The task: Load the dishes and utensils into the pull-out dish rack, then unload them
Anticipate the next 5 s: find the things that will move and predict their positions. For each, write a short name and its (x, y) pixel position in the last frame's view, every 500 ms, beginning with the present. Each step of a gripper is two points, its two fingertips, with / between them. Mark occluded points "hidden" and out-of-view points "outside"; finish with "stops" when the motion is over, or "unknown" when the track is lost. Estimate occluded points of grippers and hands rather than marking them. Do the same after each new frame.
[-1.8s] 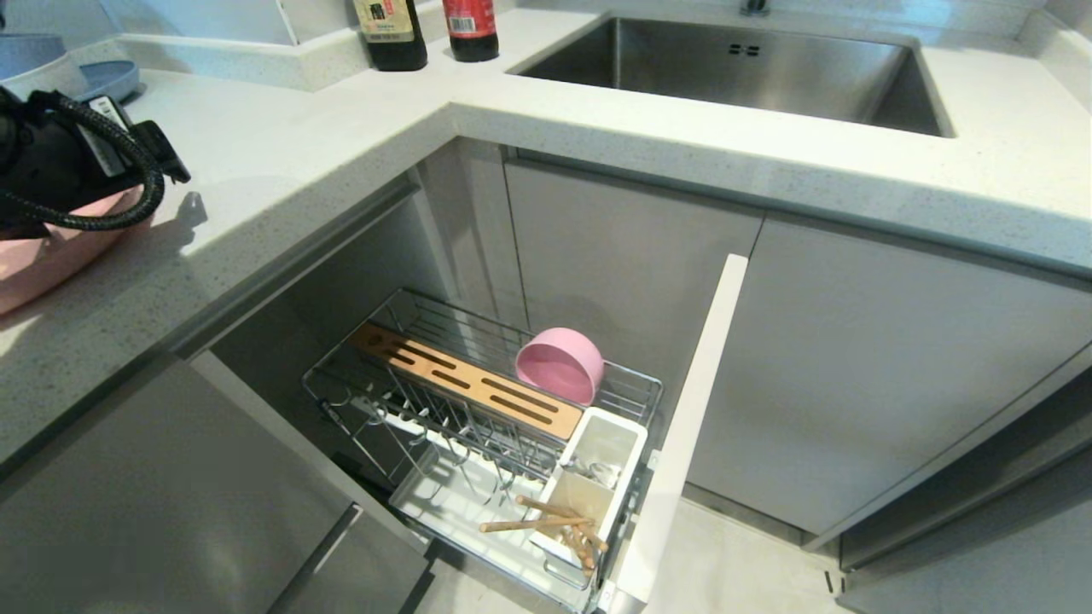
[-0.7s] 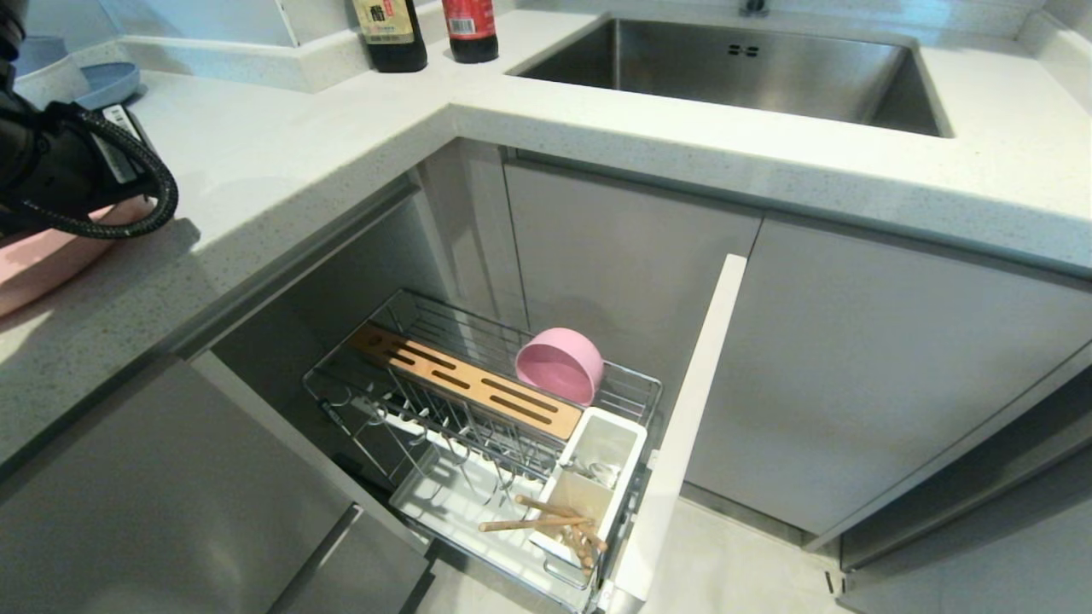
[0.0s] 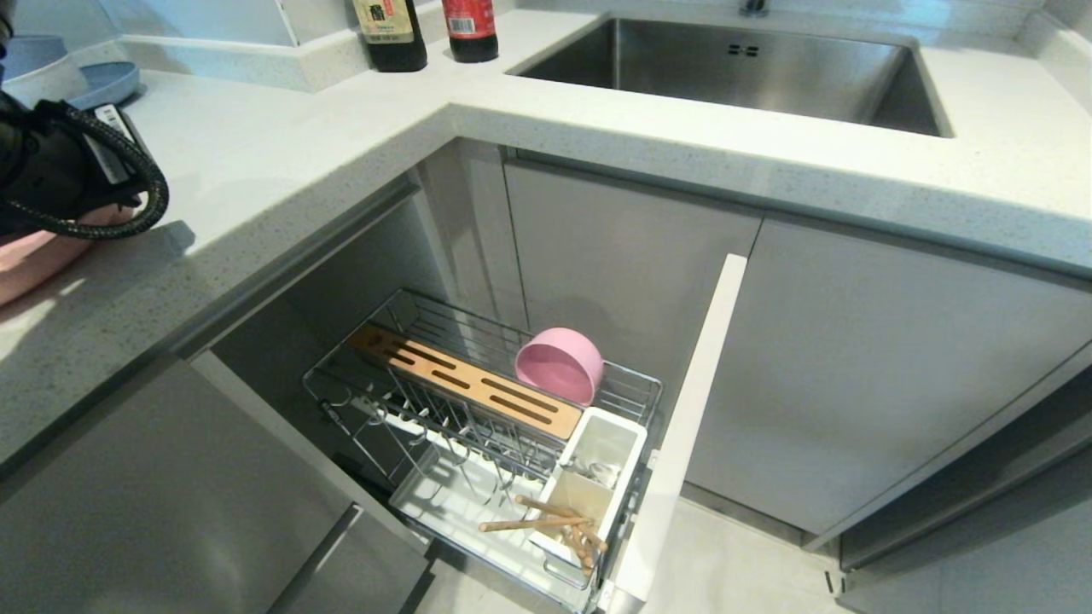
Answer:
pink plate: (17, 232) (7, 197) hidden hidden hidden (102, 60) (284, 170) (419, 304) (464, 363) (472, 382) (473, 379)
robot's left gripper: (105, 213)/(132, 206) (75, 184)/(87, 181) outside outside outside outside outside (404, 165)/(405, 161) (444, 252)/(445, 249) (449, 294)/(449, 291) (439, 276)/(439, 274)

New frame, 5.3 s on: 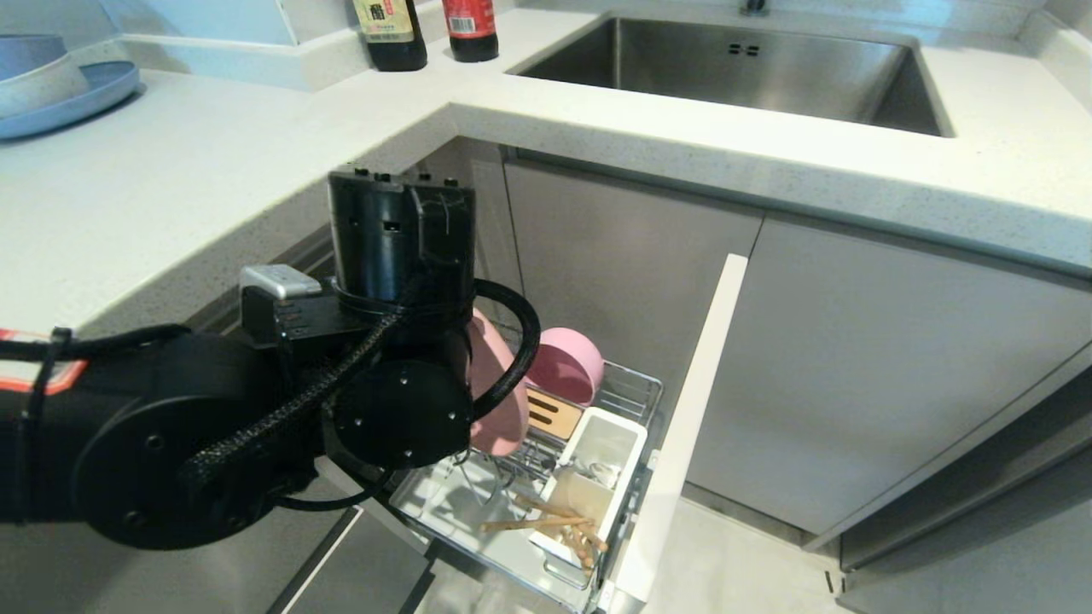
pink plate: (476, 377) (455, 407) (467, 378) (472, 360) (467, 374) (463, 387) (464, 394) (466, 401) stops
robot's left gripper: (438, 282)/(439, 280) (437, 307)/(437, 305) (440, 288)/(441, 286) (435, 267)/(436, 264) (428, 288)/(428, 286) (415, 306)/(415, 304) (423, 324)/(423, 322) (433, 341)/(433, 339) (434, 350)/(436, 336) (429, 379)/(445, 316) (407, 386)/(434, 299)

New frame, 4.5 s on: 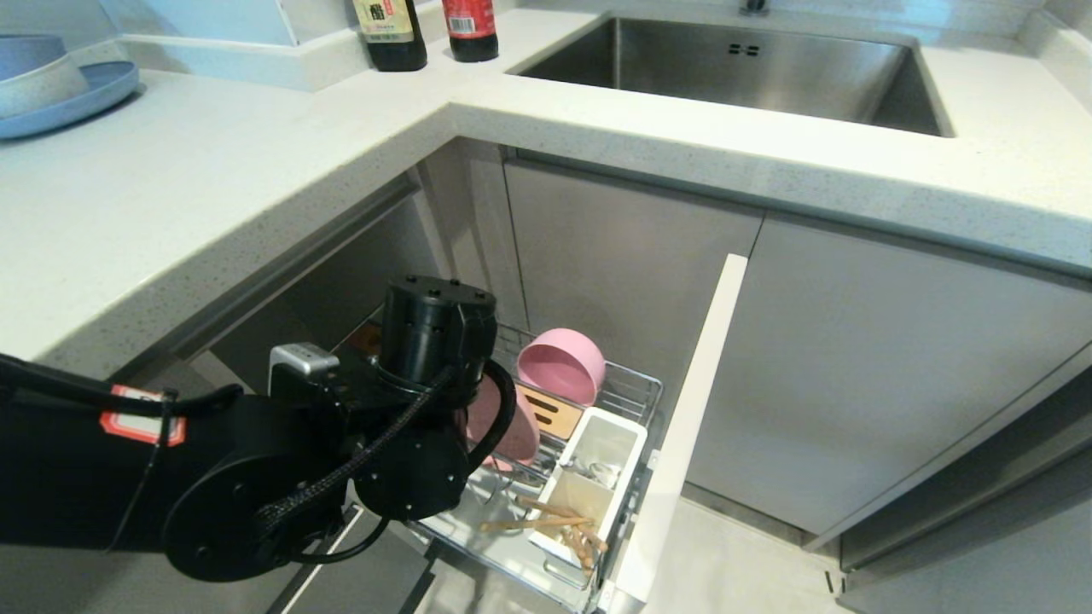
robot's left gripper: (429, 377)/(444, 316) (410, 388)/(437, 301) (387, 347)/(394, 330) (325, 222)/(327, 220) outside outside outside outside outside outside outside

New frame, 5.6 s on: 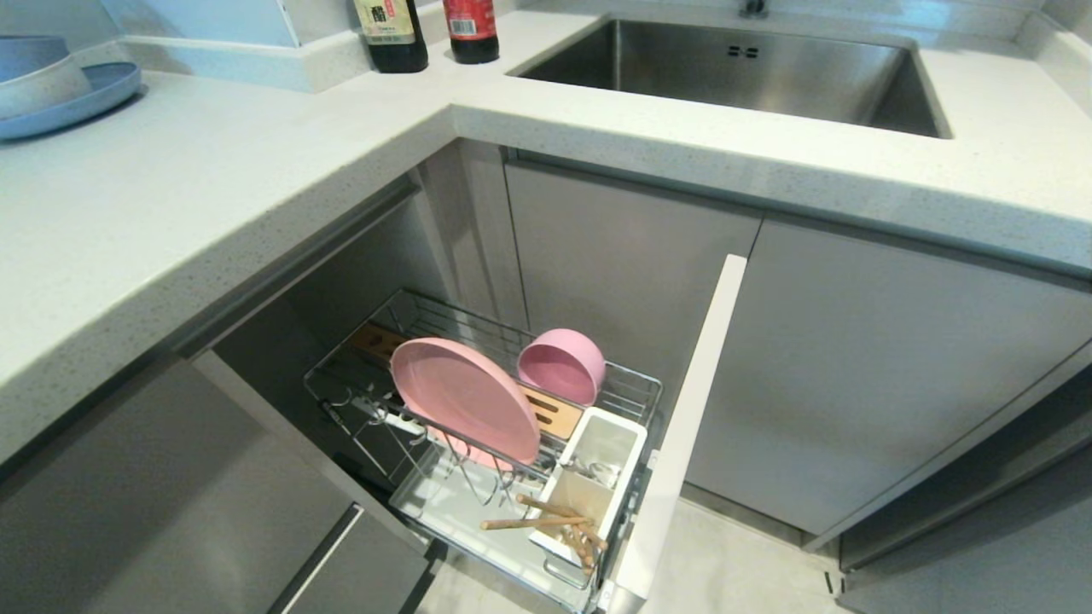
robot's left gripper: outside outside outside outside (410, 169)/(412, 166) (466, 329)/(468, 327) (462, 347)/(487, 326) (422, 419)/(486, 355) (436, 412)/(501, 336) (441, 408)/(503, 333) (456, 405)/(502, 349)

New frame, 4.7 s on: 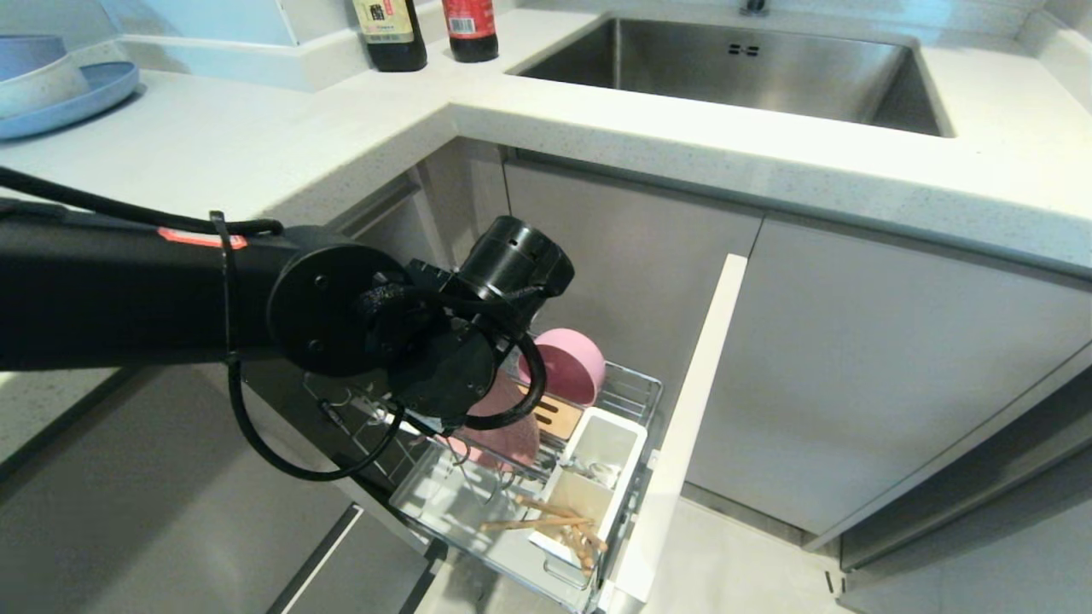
pink plate: (466, 404) (462, 402) (458, 399) (463, 374) (468, 335) (399, 220) (304, 79) hidden hidden hidden hidden
robot's left gripper: (442, 409)/(502, 335) (465, 396)/(494, 359) (472, 376)/(480, 365) (471, 344)/(479, 333) (478, 304)/(490, 291) (459, 159)/(476, 143) outside outside outside outside outside

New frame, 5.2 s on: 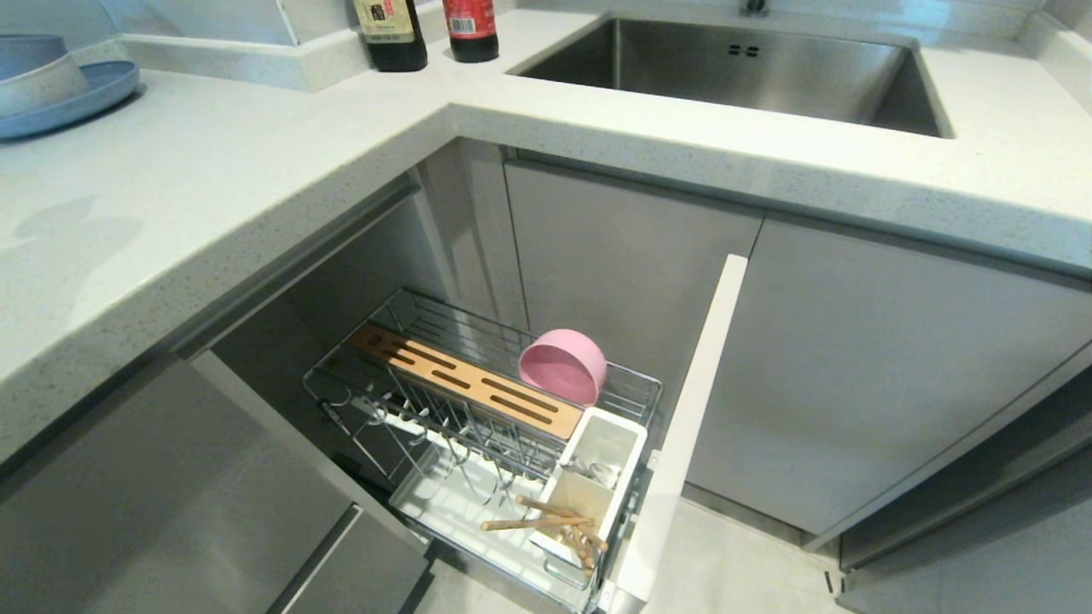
pink plate: hidden hidden hidden (2, 174) (2, 191) (3, 215) (3, 220) (3, 220) (3, 220) hidden (3, 220)
robot's left gripper: outside outside outside outside outside outside/(65, 259) outside/(61, 114) outside (202, 114)/(202, 112) (458, 327)/(460, 326) (514, 387)/(562, 359)

